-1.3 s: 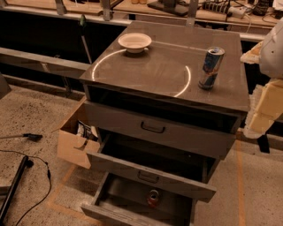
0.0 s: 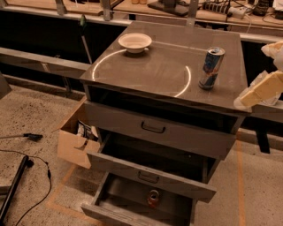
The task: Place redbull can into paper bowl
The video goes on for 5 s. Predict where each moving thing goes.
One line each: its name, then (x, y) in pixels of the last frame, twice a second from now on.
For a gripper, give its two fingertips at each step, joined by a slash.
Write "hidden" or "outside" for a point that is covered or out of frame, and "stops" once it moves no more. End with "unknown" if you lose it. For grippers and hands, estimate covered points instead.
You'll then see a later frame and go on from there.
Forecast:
blue and silver Red Bull can: (211, 68) (211, 68) (211, 68) (211, 68) (211, 68) (211, 68) (211, 68) (212, 66) (205, 54) (187, 42) (169, 37)
robot gripper: (237, 105)/(263, 49) (222, 95)/(254, 49) (214, 92)/(249, 49) (213, 91)/(250, 49) (210, 90)/(247, 51) (205, 86)/(240, 55) (202, 82)/(235, 59) (202, 71)/(223, 58) (196, 57)/(213, 47) (179, 45)/(194, 34) (161, 39)/(175, 29)

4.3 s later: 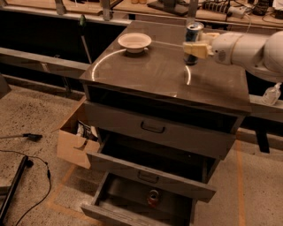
blue and silver Red Bull can: (193, 43) (175, 38) (163, 30) (153, 23) (145, 20) (140, 21) (134, 22) (133, 22) (134, 22) (136, 31) (140, 30)
robot gripper: (184, 47)/(201, 36) (167, 41)/(182, 31) (154, 32)/(168, 23) (144, 24)/(158, 16) (136, 20)/(149, 13) (131, 22)/(144, 15) (126, 24)/(139, 17) (125, 25)/(138, 18) (126, 25)/(138, 18) (117, 34)/(156, 13) (124, 35)/(162, 14)

